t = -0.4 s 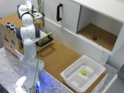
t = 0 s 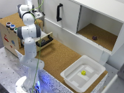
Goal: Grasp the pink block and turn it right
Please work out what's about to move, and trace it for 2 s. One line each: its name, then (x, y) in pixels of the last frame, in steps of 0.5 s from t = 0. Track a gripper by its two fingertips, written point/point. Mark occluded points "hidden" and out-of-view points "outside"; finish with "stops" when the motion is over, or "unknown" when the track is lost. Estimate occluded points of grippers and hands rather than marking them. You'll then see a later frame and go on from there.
gripper: (34, 20)/(28, 22) (32, 21)/(30, 22) (32, 20)/(30, 21) (31, 21)/(28, 21) (31, 21)/(28, 20)

